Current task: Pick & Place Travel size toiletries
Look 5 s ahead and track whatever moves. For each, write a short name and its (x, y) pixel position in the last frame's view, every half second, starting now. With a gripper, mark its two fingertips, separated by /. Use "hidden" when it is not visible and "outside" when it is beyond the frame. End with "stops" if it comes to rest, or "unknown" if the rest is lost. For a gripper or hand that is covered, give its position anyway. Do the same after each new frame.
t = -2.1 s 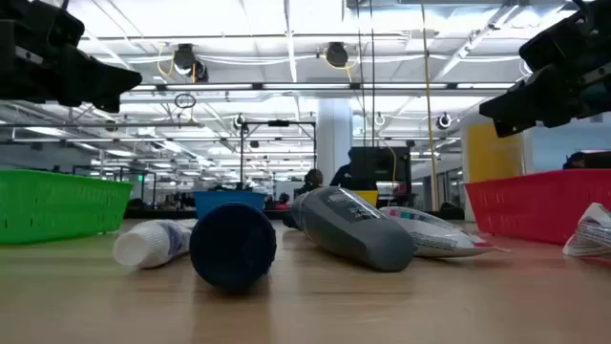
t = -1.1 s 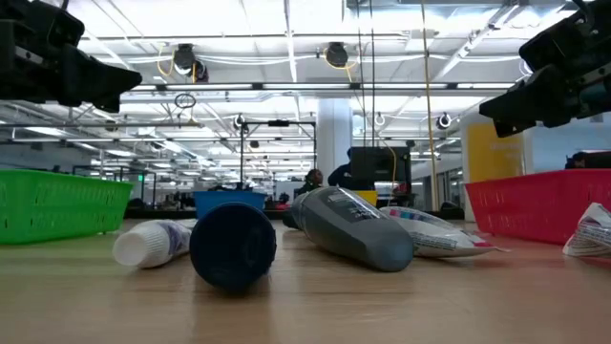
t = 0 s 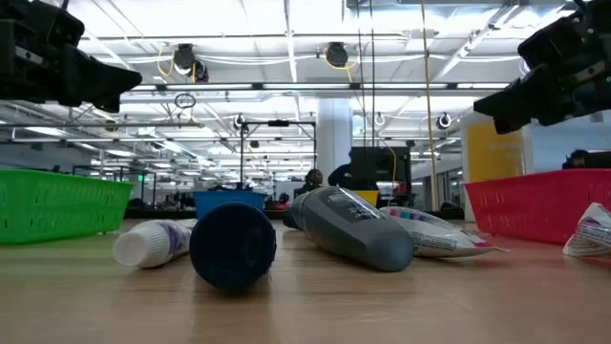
robot's left gripper: (141, 78)/(141, 77) (141, 77)/(141, 77) (135, 20)/(134, 20) outside (149, 36)/(149, 36) (160, 58)/(160, 58) (163, 69)/(163, 69) (183, 69)/(183, 69) (188, 76)/(188, 75) stops
robot's right gripper: (476, 114)/(476, 114) (459, 65)/(459, 65) (470, 34)/(470, 34) (474, 28)/(473, 31) (445, 1)/(443, 22) (416, 78)/(424, 92) (401, 145)/(412, 157) (388, 183)/(400, 192) (380, 210)/(391, 217) (394, 242)/(402, 248) (398, 239)/(398, 239)

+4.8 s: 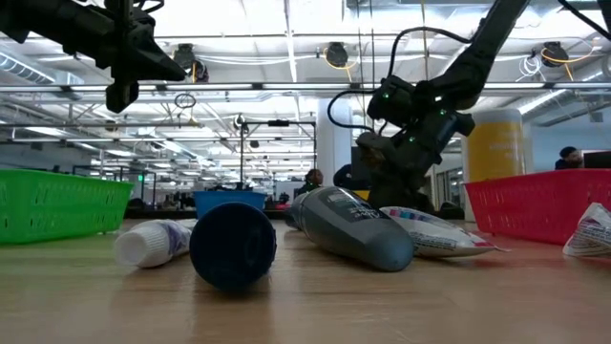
small white toiletry container: hidden (378, 193) (348, 146) (348, 164) hidden hidden hidden hidden hidden hidden hidden
robot's left gripper: (188, 76)/(188, 76) (188, 76)/(188, 76) (189, 78)/(189, 78) (190, 77)/(190, 77) (191, 75)/(192, 70) (200, 110)/(207, 87) (221, 112)/(228, 89) (210, 60)/(220, 30) (192, 104)/(217, 77) (164, 192)/(201, 167) (156, 246)/(198, 221)
robot's right gripper: (404, 253)/(405, 253) (379, 182)/(379, 182) (362, 136)/(362, 136) (360, 162)/(360, 162) (355, 156)/(362, 163) (361, 99)/(368, 109) (395, 89)/(400, 99) (400, 97)/(405, 107) (401, 99)/(406, 109) (403, 103)/(409, 112) (404, 104)/(409, 113)

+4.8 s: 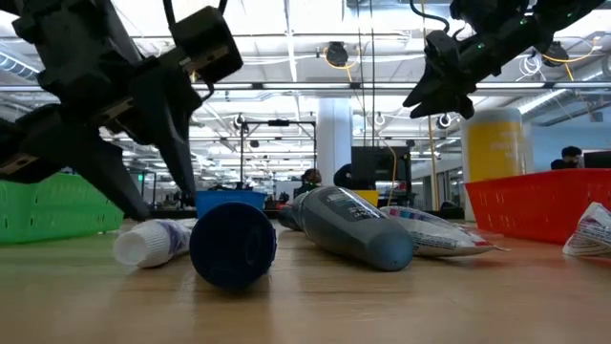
white and blue toothpaste tube: (158, 242) (144, 242) (142, 239) (162, 166) (117, 95) (55, 111) (37, 141) (31, 173) hidden hidden hidden
robot's left gripper: (152, 221)/(193, 197) (124, 280)/(166, 263) (116, 281)/(122, 280) (202, 160)/(203, 159) (148, 92)/(148, 91) (58, 118)/(59, 118) (56, 165)/(58, 164) (46, 179)/(53, 177) (44, 178)/(69, 172) (95, 132)/(111, 119) (129, 105)/(141, 88)
robot's right gripper: (404, 104)/(410, 113) (404, 104)/(409, 113) (404, 104)/(409, 113) (404, 104)/(409, 113) (404, 103)/(409, 113) (402, 92)/(406, 105) (394, 89)/(396, 101) (363, 81)/(365, 95) (337, 67)/(339, 84) (322, 99)/(327, 109) (303, 148)/(313, 153)

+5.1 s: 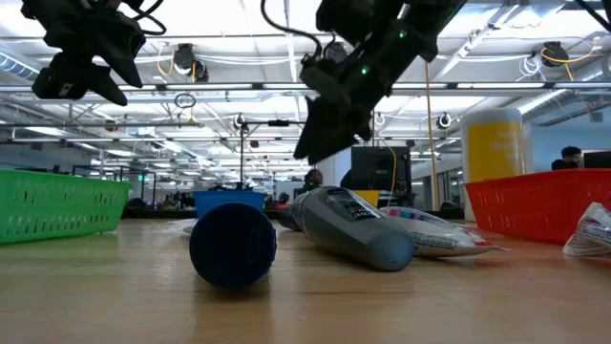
dark toiletry tube with navy cap: (307, 218) (307, 218) (310, 218) (322, 181) (364, 132) (446, 101) (533, 110) (578, 133) hidden hidden hidden
robot's left gripper: (130, 105)/(141, 89) (130, 105)/(141, 89) (130, 105)/(141, 89) (131, 105)/(141, 89) (142, 102)/(150, 86) (175, 89)/(184, 73) (210, 112)/(220, 96) (230, 88)/(240, 70) (249, 76)/(253, 57) (267, 82)/(268, 61) (269, 49)/(264, 35)
robot's right gripper: (298, 156)/(310, 162) (287, 201)/(305, 201) (302, 229)/(318, 227) (313, 216)/(317, 217) (346, 118)/(349, 120) (424, 103)/(427, 107) (496, 125)/(498, 130) (542, 137)/(544, 142) (532, 172)/(535, 175) (533, 192)/(544, 204) (498, 132)/(508, 153)

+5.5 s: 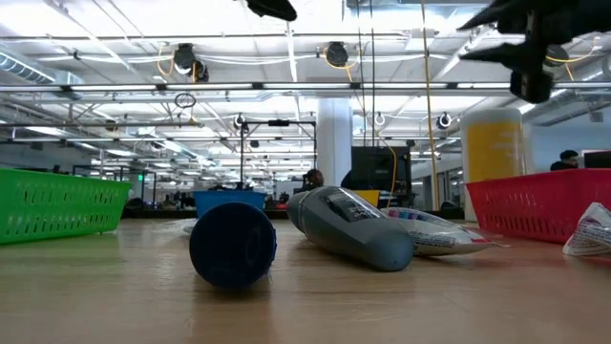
gray bottle with dark cap: (326, 214) (326, 214) (326, 214) (326, 214) (326, 214) (327, 214) (328, 214) (331, 182) (326, 105) (288, 80) (245, 128)
robot's left gripper: (297, 21)/(291, 14) (322, 53)/(315, 45) (340, 109)/(325, 105) (343, 156)/(317, 157) (338, 179)/(308, 182) (333, 222)/(301, 229) (316, 231)/(294, 235) (300, 210)/(282, 212) (309, 110)/(304, 105) (268, 85)/(277, 82) (226, 146)/(241, 146)

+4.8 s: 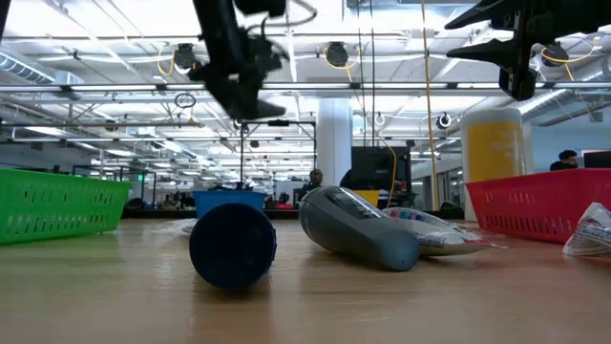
gray bottle with dark cap: (255, 110) (234, 148) (229, 157) hidden hidden hidden hidden hidden hidden hidden hidden
robot's left gripper: (238, 121)/(252, 122) (223, 157)/(241, 156) (216, 171)/(236, 169) (216, 180)/(236, 179) (225, 144)/(243, 138) (225, 92)/(241, 77) (207, 68)/(222, 48) (180, 87)/(191, 68) (167, 62)/(177, 44) (141, 39)/(149, 17) (147, 36)/(154, 13)
robot's right gripper: (446, 30)/(447, 53) (446, 30)/(447, 53) (446, 30)/(447, 53) (447, 27)/(448, 50) outside/(443, 19) outside/(432, 17) (417, 19)/(417, 38) (422, 84)/(417, 98) (439, 133)/(424, 140) (410, 172)/(389, 171) (410, 196)/(392, 195)

